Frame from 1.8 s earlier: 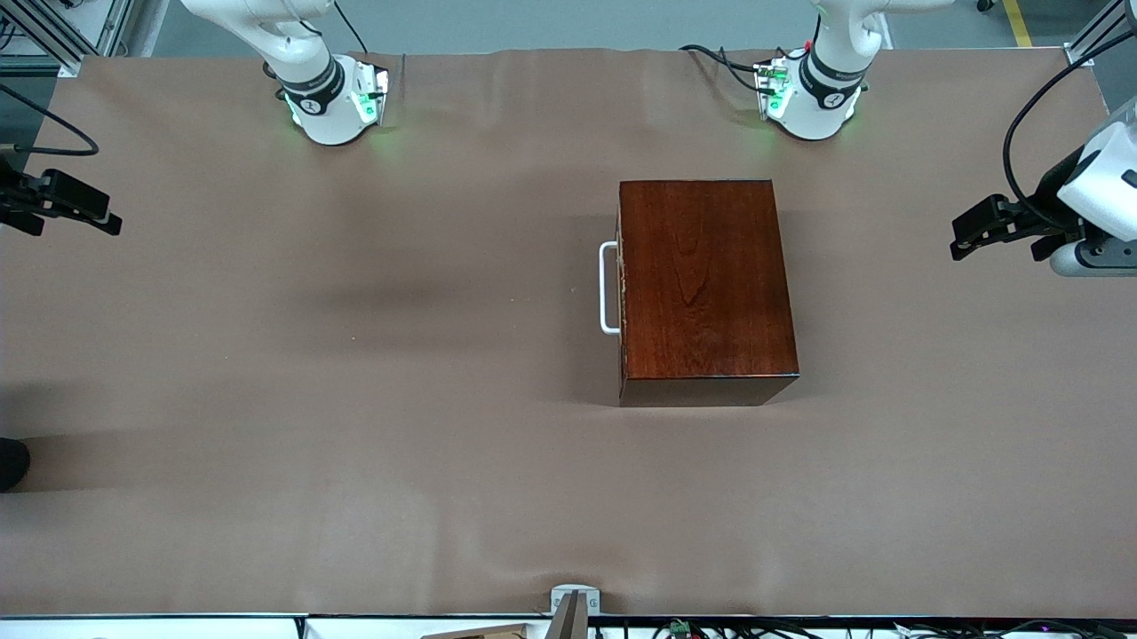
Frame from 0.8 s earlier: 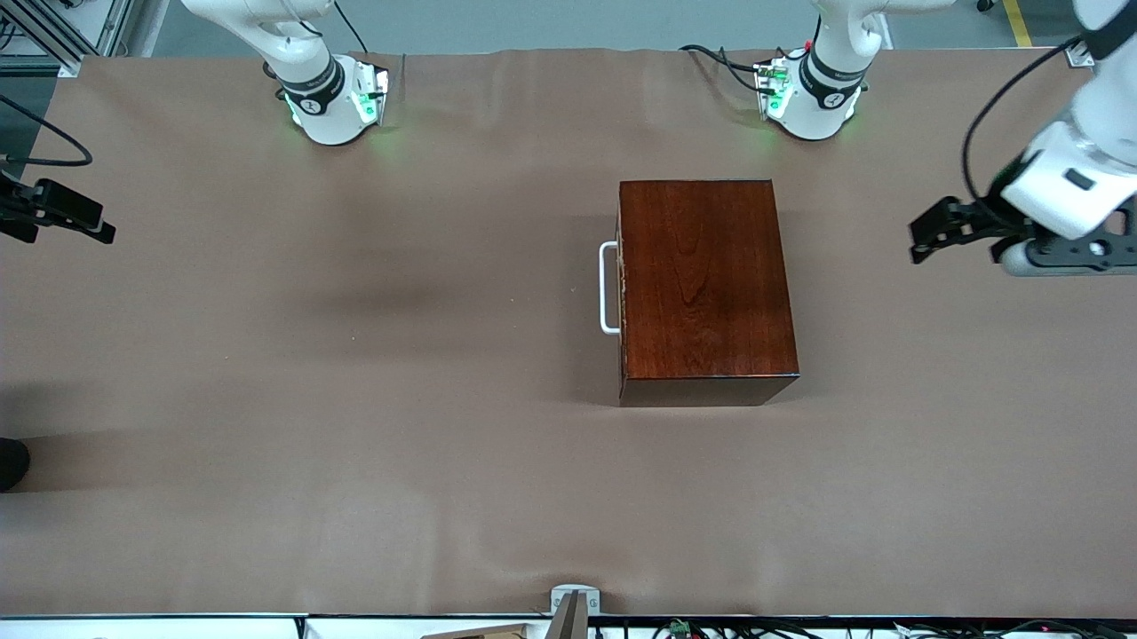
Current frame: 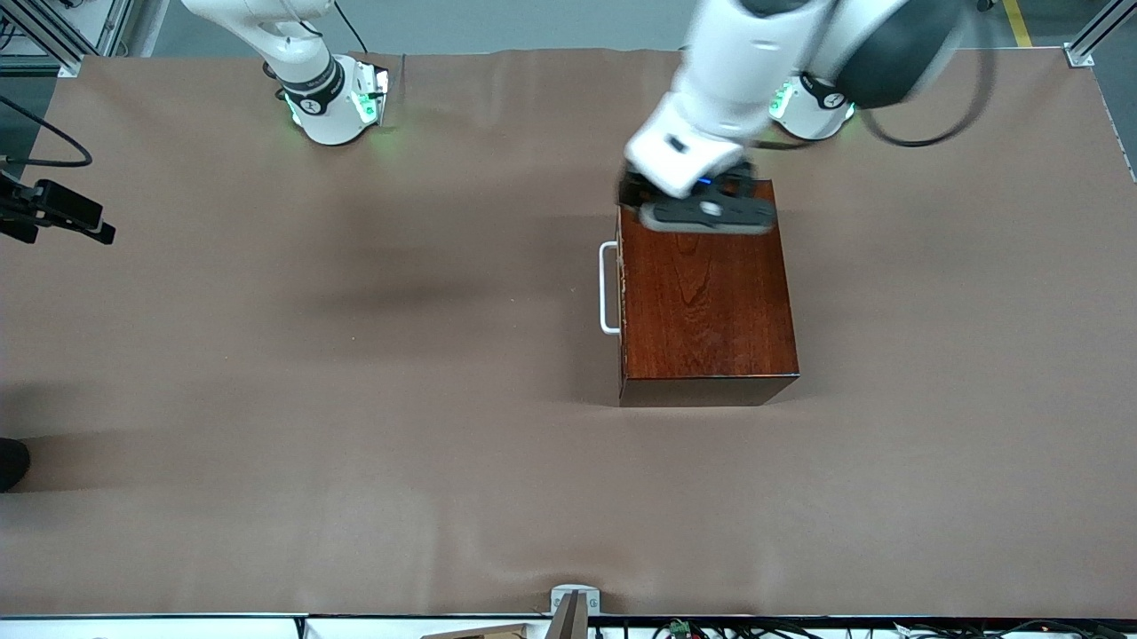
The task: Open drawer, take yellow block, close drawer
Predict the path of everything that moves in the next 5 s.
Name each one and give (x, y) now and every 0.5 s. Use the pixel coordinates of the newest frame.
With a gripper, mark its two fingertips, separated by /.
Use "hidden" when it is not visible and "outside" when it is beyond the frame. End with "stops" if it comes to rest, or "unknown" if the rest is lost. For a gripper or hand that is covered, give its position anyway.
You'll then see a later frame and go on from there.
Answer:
wooden drawer with white handle: (688, 291) (688, 291) (688, 291) (688, 291) (688, 291) (678, 291) (664, 291) (650, 291) (639, 291) (632, 291) (623, 289)
robot's left gripper: (633, 216)/(700, 218) (546, 202)/(606, 198) (551, 236)/(603, 231) (550, 262)/(601, 258) (561, 280)/(610, 276) (558, 288)/(605, 285) (542, 292)/(591, 291) (515, 291)/(565, 291) (504, 289)/(554, 289) (497, 287)/(546, 288) (487, 285)/(537, 287)

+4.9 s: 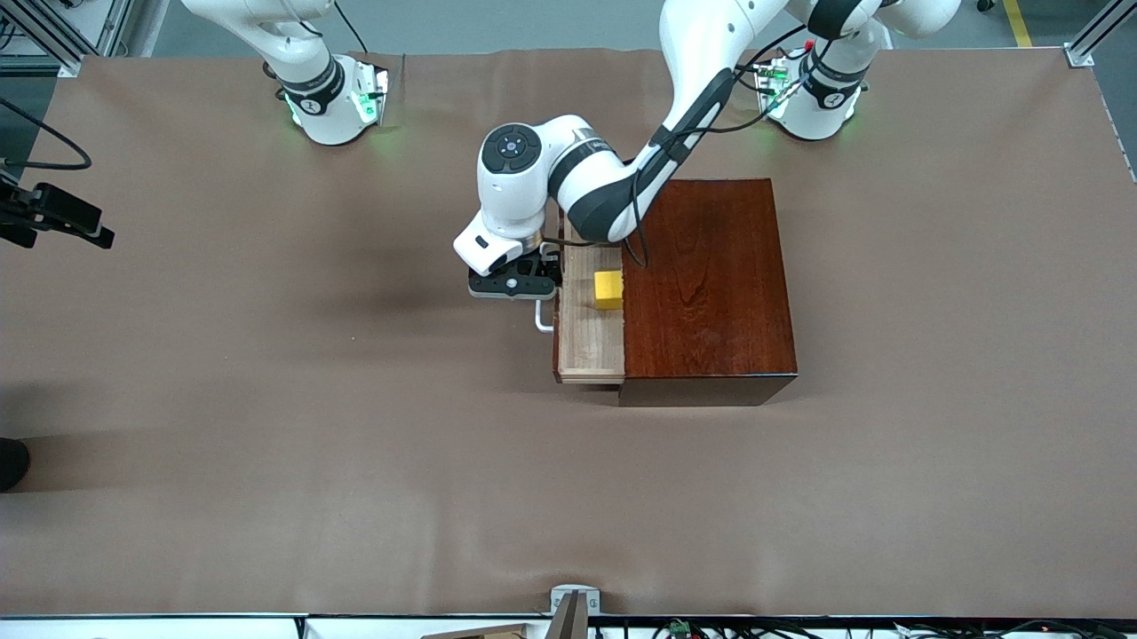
wooden drawer with white handle: (625, 289) (611, 289) (597, 288) stops
yellow block: (609, 289) (597, 289) (584, 288) stops
robot's left gripper: (489, 285)/(539, 287) (472, 286)/(522, 287) (462, 283)/(512, 285) (459, 280)/(510, 281) (440, 232)/(496, 230) (563, 209)/(627, 196) (766, 212)/(839, 212) (905, 209)/(977, 210) (928, 220)/(1000, 220) (954, 230)/(1026, 234) (946, 237)/(1017, 239)
robot's right gripper: (37, 241)/(108, 241) (38, 242)/(110, 243) (38, 242)/(110, 243) (39, 243)/(110, 243) (40, 243)/(111, 243) (49, 249)/(120, 248) (128, 282)/(191, 277) (307, 285)/(366, 261) (456, 286)/(504, 251) (532, 294)/(570, 256) (548, 303)/(570, 258)

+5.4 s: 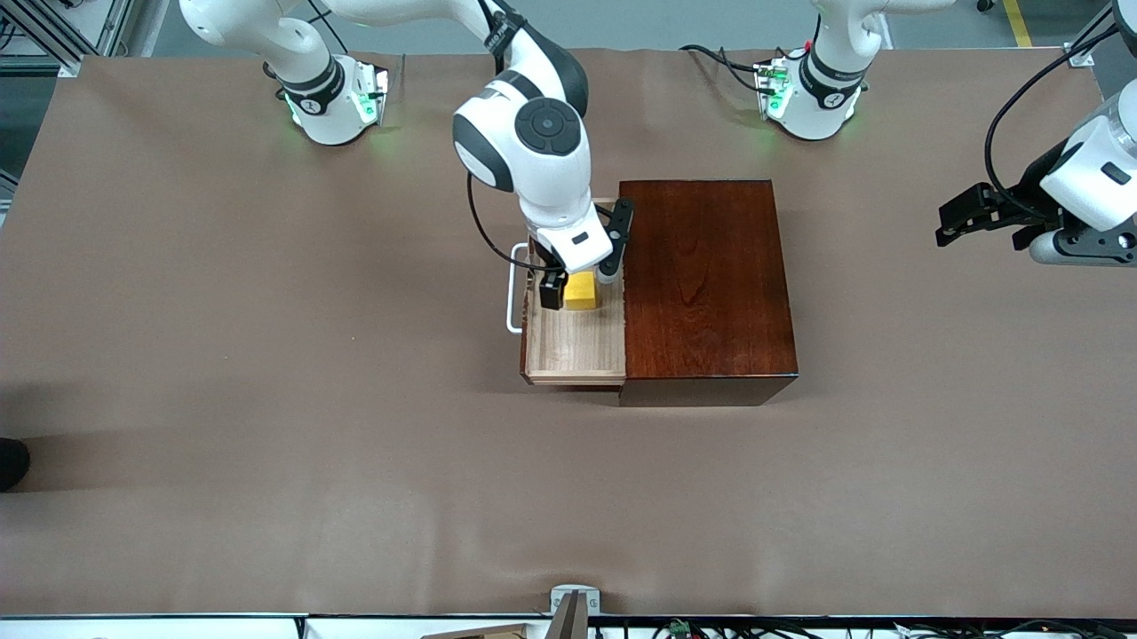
yellow block: (579, 289) (580, 289) (582, 289) (583, 289) (562, 278) (456, 325) (363, 348) (279, 358) (196, 369) (209, 384) (243, 399)
robot's left gripper: (942, 240)/(1013, 243) (941, 241)/(1012, 244) (943, 244)/(1014, 247) (935, 240)/(1007, 244) (923, 237)/(995, 243) (826, 212)/(897, 231) (666, 166)/(718, 210) (533, 171)/(544, 227) (506, 233)/(502, 282) (519, 267)/(516, 314) (514, 266)/(510, 312)
robot's right gripper: (556, 303)/(569, 256) (571, 301)/(582, 256) (576, 306)/(585, 263) (584, 302)/(589, 276) (574, 288)/(581, 259) (444, 335)/(464, 304) (254, 395)/(286, 371) (148, 382)/(183, 370) (168, 370)/(200, 368) (210, 388)/(239, 390) (234, 399)/(261, 401)

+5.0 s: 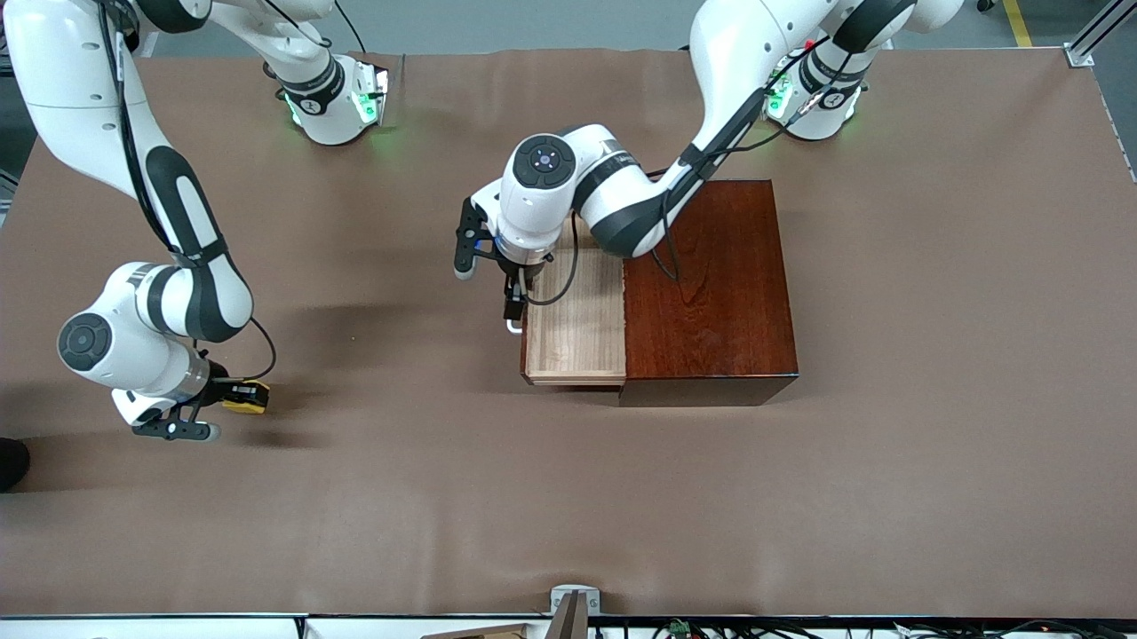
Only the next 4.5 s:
wooden drawer with white handle: (595, 291) (626, 291) (657, 291) (676, 291) (682, 291) stops
robot's left gripper: (514, 265)/(510, 312) (521, 274)/(518, 321) (556, 273)/(553, 321) (614, 280)/(616, 330) (616, 280)/(618, 329) (577, 291)/(593, 338) (665, 253)/(721, 292) (845, 245)/(923, 264) (943, 234)/(1023, 238) (978, 236)/(1057, 234)
robot's right gripper: (234, 399)/(261, 401) (236, 404)/(262, 406) (241, 408)/(268, 410) (236, 407)/(272, 409) (229, 408)/(274, 411) (210, 401)/(257, 404) (164, 335)/(217, 336) (117, 276)/(177, 276) (64, 239)/(132, 238) (63, 229)/(133, 226)

